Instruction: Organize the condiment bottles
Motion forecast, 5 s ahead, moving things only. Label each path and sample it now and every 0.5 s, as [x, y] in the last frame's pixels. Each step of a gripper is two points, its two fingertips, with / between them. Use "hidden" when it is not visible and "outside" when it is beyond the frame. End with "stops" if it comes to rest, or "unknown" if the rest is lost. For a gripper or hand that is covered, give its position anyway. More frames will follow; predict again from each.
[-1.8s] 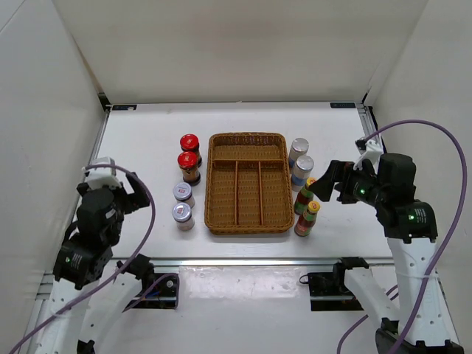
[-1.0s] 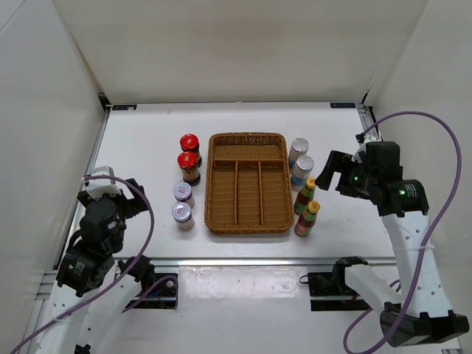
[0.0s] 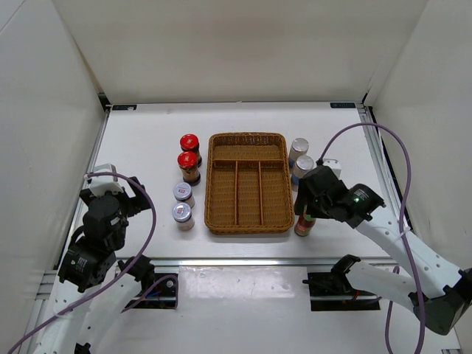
yellow-capped sauce bottle: [307, 218] [308, 219] [312, 219] [300, 196] [285, 177] [273, 164] stops
robot's right gripper: [299, 208]/[323, 210] [307, 208]/[319, 210] [310, 209]/[321, 210] [304, 185]/[316, 185] [275, 165]/[286, 163] [271, 155]/[281, 155] [262, 155]/[287, 154] [299, 148]/[328, 155] [303, 187]/[330, 192] [303, 187]/[322, 190] [323, 172]/[323, 172]

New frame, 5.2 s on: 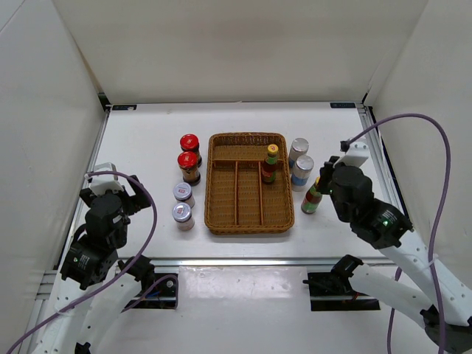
yellow-capped sauce bottle: [313, 195] [312, 195] [312, 195] [315, 197] [303, 195] [282, 187] [277, 190] stops
robot's right gripper: [322, 168]/[322, 168] [301, 178]/[330, 180] [310, 181]/[333, 185] [316, 185]/[327, 186] [300, 175]/[311, 175] [276, 172]/[286, 171] [270, 178]/[288, 177] [285, 157]/[314, 160] [306, 159]/[332, 165] [298, 160]/[323, 165] [298, 169]/[314, 172]

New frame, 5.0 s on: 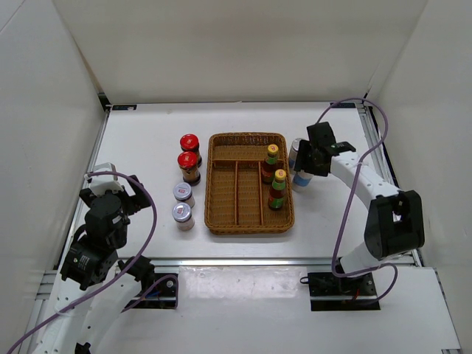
silver-capped shaker with blue label: [304, 173] [307, 105] [278, 127] [271, 143] [269, 146] stops
silver-capped shaker with blue label: [297, 154] [297, 154] [297, 154] [297, 154] [297, 154] [297, 154] [299, 153] [295, 131] [250, 104] [241, 143] [239, 143]
robot's right gripper: [298, 169]/[314, 172] [303, 109]/[322, 112] [272, 123]/[288, 122] [266, 137]/[281, 136] [262, 138]/[284, 137] [302, 106]/[327, 111] [290, 144]/[312, 148] [306, 126]/[323, 128] [234, 106]/[251, 101] [234, 142]/[248, 137] [233, 135]/[256, 127]

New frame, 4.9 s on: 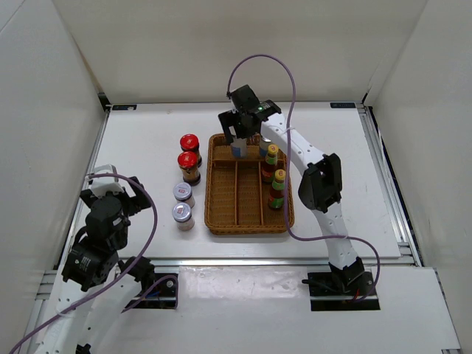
small white-lidded jar: [183, 216] [183, 216] [183, 216] [184, 217] [185, 218] [192, 202] [237, 170] [249, 176] stops
robot's left gripper: [111, 192]/[140, 184] [127, 187]/[156, 184] [172, 196]/[196, 195] [173, 209]/[197, 205] [174, 217]/[194, 212] [179, 207]/[199, 203] [229, 168]/[249, 166] [240, 172]/[258, 172] [228, 164]/[252, 163] [172, 187]/[196, 179] [165, 193]/[189, 185]
robot's right gripper: [231, 139]/[253, 132] [306, 127]/[341, 125] [332, 194]/[365, 199] [328, 209]/[360, 214] [325, 209]/[357, 213] [322, 211]/[352, 215] [320, 211]/[350, 215] [320, 211]/[350, 215] [317, 212]/[347, 215] [315, 212]/[344, 214] [312, 214]/[341, 215]

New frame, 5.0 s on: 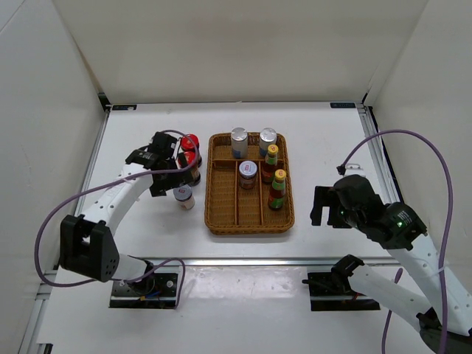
small white-lidded jar: [184, 196] [184, 196] [198, 183] [236, 188] [247, 192] stops
red-lidded sauce jar: [190, 168] [190, 168] [190, 168] [190, 168] [190, 168] [190, 168] [190, 168] [190, 168] [187, 165] [196, 161] [215, 166]
robot's left gripper: [166, 193]/[189, 185] [172, 197]/[191, 191] [184, 186]/[202, 181] [231, 182]/[250, 182] [235, 190]/[255, 191] [213, 159]/[239, 158] [175, 155]/[200, 151] [174, 165]/[197, 161] [178, 168]/[197, 164] [187, 144]/[208, 141] [208, 164]/[227, 163]
robot's right gripper: [311, 215]/[341, 215] [310, 214]/[339, 214] [314, 211]/[344, 211] [336, 205]/[367, 208] [333, 204]/[365, 206] [333, 205]/[365, 207] stops

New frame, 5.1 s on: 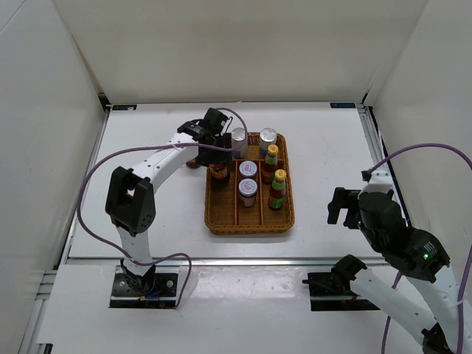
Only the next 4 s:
red-lidded sauce jar: [191, 150] [191, 150] [191, 150] [191, 146] [190, 130] [202, 176] [218, 195] [219, 203] [220, 203]
robot's left gripper: [208, 165]/[227, 164] [204, 155]/[228, 153] [173, 138]/[196, 133] [181, 153]/[200, 149] [178, 138]/[198, 135] [191, 171]/[212, 174] [207, 188]/[227, 192] [210, 195]/[230, 199] [202, 167]/[229, 171]
robot's right gripper: [330, 204]/[361, 205] [329, 205]/[360, 205] [329, 205]/[360, 206] [327, 206]/[358, 205] [327, 206]/[358, 205] [326, 206]/[358, 205] [326, 205]/[357, 205] [326, 206]/[357, 205] [320, 208]/[350, 205]

